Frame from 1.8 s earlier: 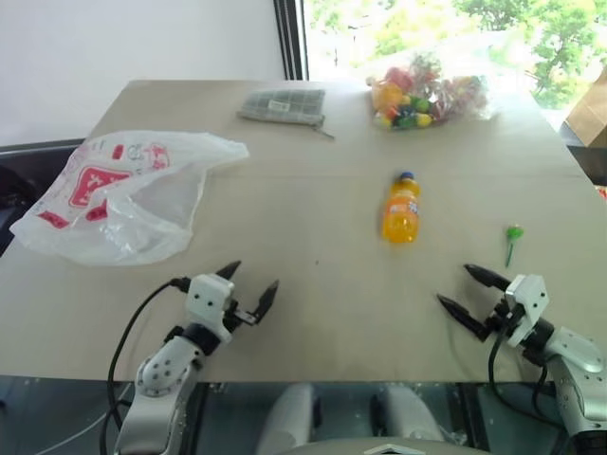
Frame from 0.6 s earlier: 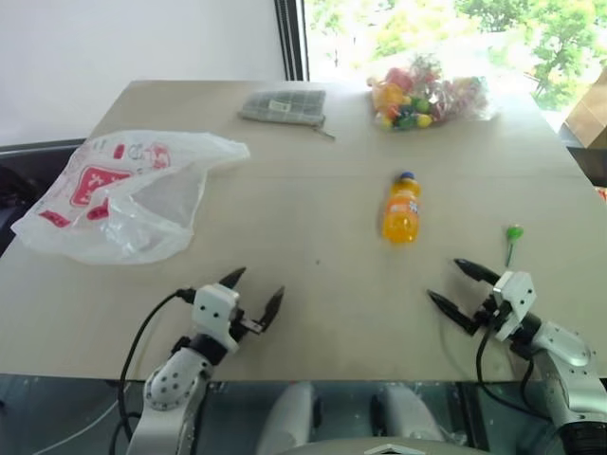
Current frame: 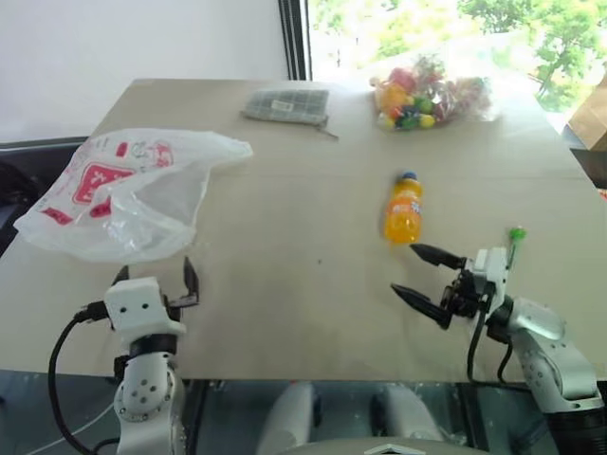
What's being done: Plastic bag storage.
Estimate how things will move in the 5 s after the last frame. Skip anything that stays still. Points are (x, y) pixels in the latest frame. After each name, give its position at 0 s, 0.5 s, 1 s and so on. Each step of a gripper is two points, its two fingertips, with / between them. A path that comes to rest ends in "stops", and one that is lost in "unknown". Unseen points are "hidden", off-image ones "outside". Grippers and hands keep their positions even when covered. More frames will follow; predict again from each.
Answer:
white plastic bag with red print: (126, 194) (124, 193) (172, 203) (219, 213) (210, 222) (199, 216) (195, 211) (198, 214) (213, 201) (295, 178) (339, 179)
orange soda bottle: (402, 209) (402, 209) (399, 209) (396, 208) (385, 205) (379, 202) (366, 190) (307, 221) (269, 202) (312, 161) (337, 184)
green lollipop: (513, 241) (513, 241) (510, 238) (506, 235) stops
left gripper: (127, 265)/(186, 256) (155, 235)/(211, 227) (240, 239)/(270, 236) (325, 243)/(330, 244) (250, 282)/(255, 283) (211, 281)/(215, 281) (210, 270)/(215, 271) (246, 269)/(250, 270) (285, 269)/(289, 271) (294, 249)/(300, 251) (298, 231)/(303, 233)
right gripper: (391, 284)/(411, 246) (379, 281)/(397, 240) (384, 246)/(411, 217) (389, 212)/(424, 194) (370, 216)/(404, 196) (363, 216)/(396, 190) (353, 211)/(390, 189) (307, 245)/(332, 215) (275, 231)/(292, 193) (310, 177)/(337, 154) (331, 185)/(368, 166)

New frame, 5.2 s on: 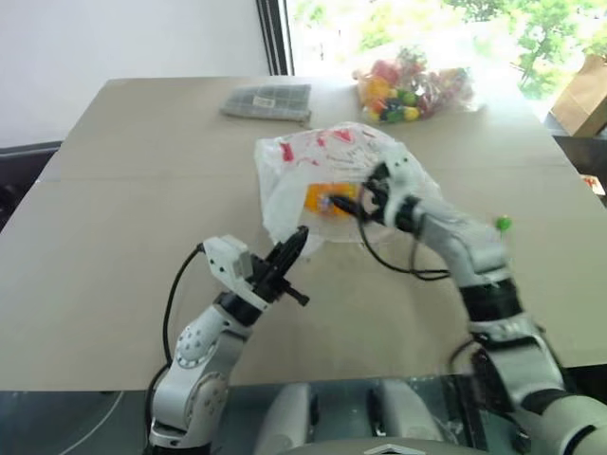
white plastic bag with red print: (337, 183) (346, 188) (347, 187) (344, 190) (344, 189) (345, 188) (342, 188) (342, 187) (341, 184) (334, 172) (311, 43)
orange soda bottle: (337, 198) (333, 201) (332, 203) (331, 205) (331, 205) (335, 202) (337, 201) (334, 201) (332, 198) (329, 191) (281, 106)
green lollipop: (503, 232) hidden (509, 237) (493, 234) (395, 168) (346, 217) (350, 223) (348, 222) (347, 222) (341, 220) hidden
left gripper: (303, 227)/(307, 228) (298, 229)/(303, 230) (300, 223)/(304, 225) (295, 228)/(300, 230) (297, 231)/(302, 233) (296, 233)/(301, 234) (291, 228)/(296, 230) (291, 223)/(296, 225) (286, 218)/(291, 220) (275, 187)/(280, 189) (169, 0)/(175, 0)
right gripper: (330, 197)/(370, 173) (405, 198)/(440, 171) (496, 233)/(525, 227) (493, 245)/(498, 244) (399, 186)/(403, 183) (352, 220)/(365, 207) (373, 224)/(400, 198) (400, 236)/(423, 212) (400, 214)/(413, 202) (402, 165)/(406, 162) (441, 0)/(446, 0)

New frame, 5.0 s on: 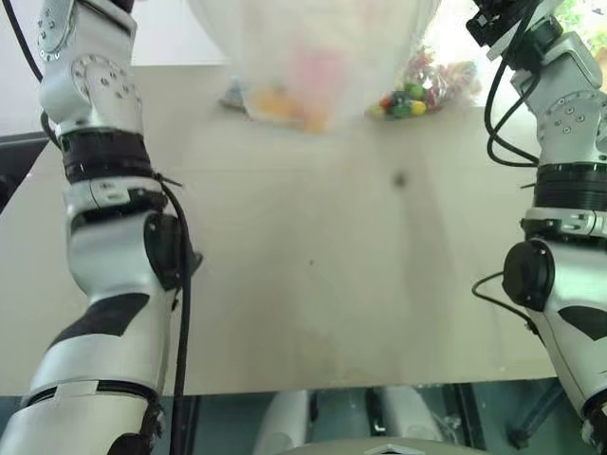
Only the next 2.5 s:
white plastic bag with red print: (311, 43) (321, 90) (311, 155) (281, 173) (221, 275) (225, 297)
orange soda bottle: (281, 106) (314, 133) (301, 235) (305, 248) (310, 232) (308, 241)
left gripper: (169, 0)/(175, 0) (196, 0)/(203, 0) (128, 18)/(136, 19) (139, 175)/(162, 172) (93, 192)/(100, 193) (89, 295)/(125, 305)
right gripper: (441, 0)/(446, 0) (445, 28)/(452, 24) (433, 90)/(439, 86) (423, 166)/(446, 153) (421, 216)/(443, 205) (446, 261)/(472, 237)

